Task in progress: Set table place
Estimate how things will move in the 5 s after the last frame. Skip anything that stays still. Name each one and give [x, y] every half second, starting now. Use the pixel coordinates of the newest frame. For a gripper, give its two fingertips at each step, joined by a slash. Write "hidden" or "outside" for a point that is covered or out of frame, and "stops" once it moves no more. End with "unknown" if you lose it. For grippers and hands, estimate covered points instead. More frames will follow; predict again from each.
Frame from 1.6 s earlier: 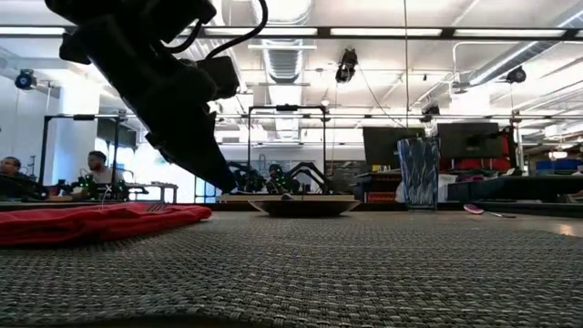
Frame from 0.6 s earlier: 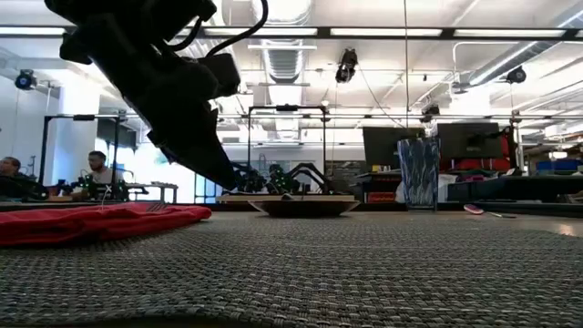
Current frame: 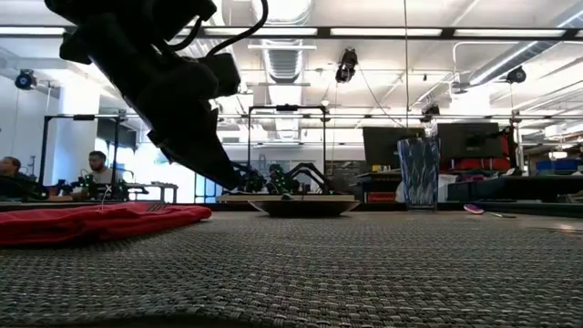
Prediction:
gray woven placemat: [291, 259] [291, 259] [293, 259] [288, 260] [262, 256] [257, 255] stops
folded red napkin: [93, 224] [93, 224] [95, 224] [90, 224] [62, 222] [56, 221] stops
metal fork: [146, 209] [146, 209] [148, 209] [142, 209] [100, 208] [91, 208] stops
iridescent table knife: [565, 231] [565, 231] [566, 230] [564, 230] [544, 231] [538, 231] stops
left gripper: [232, 190]/[241, 185] [269, 211]/[276, 205] [296, 227]/[303, 222] [293, 234]/[300, 228] [243, 228]/[250, 223] [379, 166]/[389, 159] [470, 184]/[481, 177] [467, 196]/[489, 187] [423, 214]/[486, 198] [393, 222]/[485, 206] [375, 209]/[482, 208]
right gripper: outside outside outside outside outside [574, 215]/[581, 211] [554, 232]/[563, 230] [550, 228]/[561, 226] [547, 231]/[558, 229] stops

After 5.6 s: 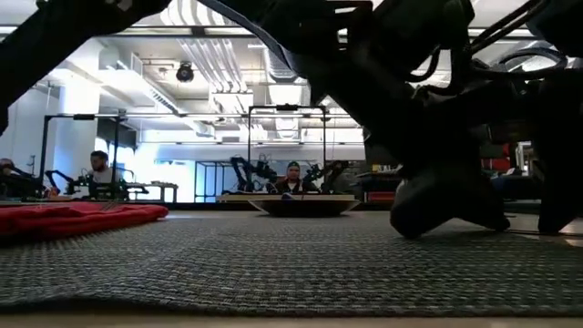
left gripper: [410, 239]/[504, 231] [398, 238]/[499, 231] [401, 236]/[501, 231] [393, 236]/[497, 231] [385, 235]/[493, 231] [390, 236]/[493, 229] [439, 148]/[491, 168] [467, 159]/[507, 170] [468, 159]/[510, 171] [454, 174]/[508, 183] [396, 233]/[498, 232]
right gripper: [543, 234]/[555, 232] [544, 233]/[555, 231] [534, 233]/[544, 231] [533, 234]/[543, 232] [533, 234]/[543, 232] [531, 233]/[541, 231] [524, 205]/[536, 203] [514, 223]/[523, 225] [511, 227]/[521, 229] stops

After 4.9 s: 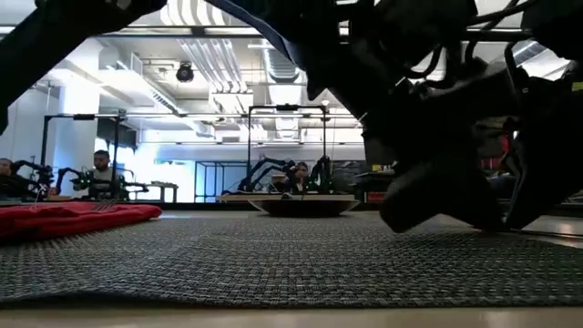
gray woven placemat: [261, 252] [256, 250] [254, 248] [258, 249] [263, 250] [263, 250] [263, 250] [251, 250] stops
folded red napkin: [60, 221] [55, 221] [53, 221] [56, 221] [60, 221] [60, 221] [60, 221] [50, 220] stops
metal fork: [96, 208] [89, 208] [87, 208] [91, 208] [97, 208] [97, 208] [97, 208] [84, 208] stops
left gripper: [398, 232]/[499, 232] [387, 234]/[493, 232] [383, 235]/[491, 231] [390, 235]/[496, 228] [401, 236]/[503, 225] [401, 236]/[501, 225] [401, 236]/[498, 225] [374, 237]/[486, 233] stops

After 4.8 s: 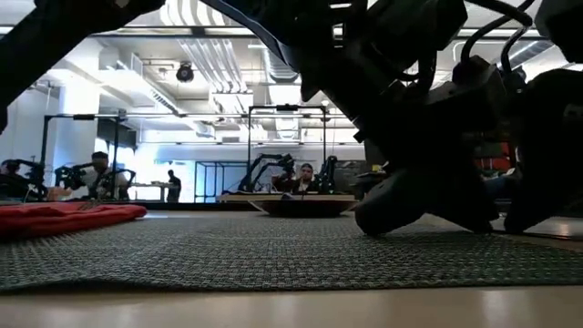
gray woven placemat: [249, 249] [256, 249] [262, 250] [262, 250] [261, 251] [257, 250] [262, 253] [267, 257] stops
folded red napkin: [48, 220] [53, 221] [58, 221] [58, 221] [58, 221] [55, 221] [59, 221] [64, 221] stops
metal fork: [82, 208] [88, 208] [96, 208] [96, 208] [95, 208] [90, 208] [96, 208] [103, 208] stops
iridescent table knife: [541, 234] [545, 235] [548, 234] [548, 234] [548, 235] [548, 235] [547, 235] [545, 236] [548, 228] [549, 226] [560, 230]
left gripper: [372, 235]/[488, 233] [384, 236]/[497, 230] [397, 236]/[507, 224] [395, 237]/[506, 226] [393, 239]/[506, 231] [385, 237]/[505, 231] [431, 220]/[503, 215] [477, 204]/[501, 199] [500, 216]/[517, 213] [518, 209]/[538, 204] [535, 202]/[552, 198]
right gripper: [507, 231]/[518, 233] [512, 228]/[522, 230] [527, 221]/[537, 225] [523, 224]/[533, 228] [521, 230]/[533, 231] [525, 230]/[537, 232] outside outside outside outside outside

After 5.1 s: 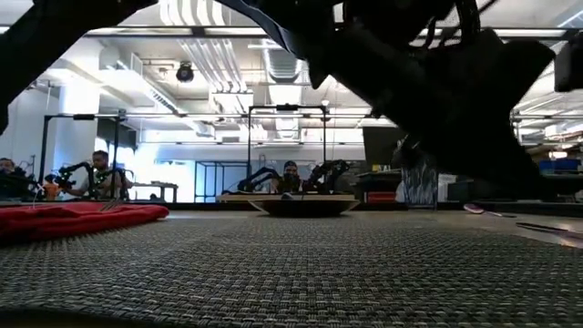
iridescent table knife: [562, 231] [562, 231] [562, 231] [562, 231] [562, 231] [562, 230] [561, 227] [560, 224] [560, 221] [546, 169] [536, 137]
left gripper: [538, 201]/[555, 197] [513, 211]/[532, 206] [519, 222]/[531, 216] [523, 228]/[531, 222] [523, 228]/[531, 223] [523, 229]/[531, 223] [522, 229]/[532, 224] [522, 229]/[532, 225] [522, 229]/[532, 224] [424, 159]/[432, 153] [305, 198]/[315, 194]
right gripper: outside outside outside [562, 222]/[575, 223] [545, 219]/[561, 229] [526, 210]/[551, 228] [523, 211]/[557, 223] [521, 213]/[554, 222] [519, 218]/[537, 226] [512, 167]/[525, 175] [505, 134]/[517, 141]

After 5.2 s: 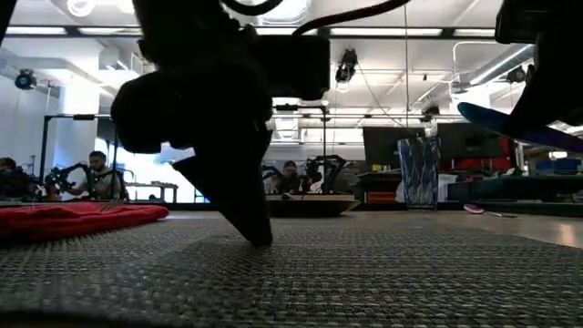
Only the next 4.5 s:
gray woven placemat: [269, 259] [285, 261] [287, 261] [289, 261] [296, 261] [326, 265] [335, 266] [341, 266] [302, 257] [273, 250]
folded red napkin: [65, 221] [79, 224] [81, 224] [83, 224] [103, 226] [202, 237] [232, 240] [252, 238] [191, 232] [152, 228]
metal fork: [104, 208] [127, 209] [130, 209] [132, 209] [141, 209] [178, 213] [189, 215] [195, 215] [171, 216] [154, 216]
iridescent table knife: [534, 133] [527, 122] [495, 138] [464, 154] [456, 180] [478, 198] [485, 194] [484, 193] [480, 188] [454, 195]
left gripper: [258, 247]/[270, 244] [312, 246]/[323, 243] [305, 206]/[315, 203] [297, 166]/[307, 162] [269, 204]/[280, 199] [251, 220]/[268, 213] [282, 144]/[297, 135] [143, 215]/[164, 207] [36, 259]/[71, 254] [7, 258]/[37, 255]
right gripper: [503, 128]/[514, 136] [485, 111]/[498, 120] [441, 93]/[452, 102] [398, 74]/[406, 84] [378, 123]/[387, 134] [397, 180]/[407, 191] [395, 175]/[405, 185] [393, 171]/[403, 180] [396, 168]/[406, 177] [382, 175]/[390, 182]

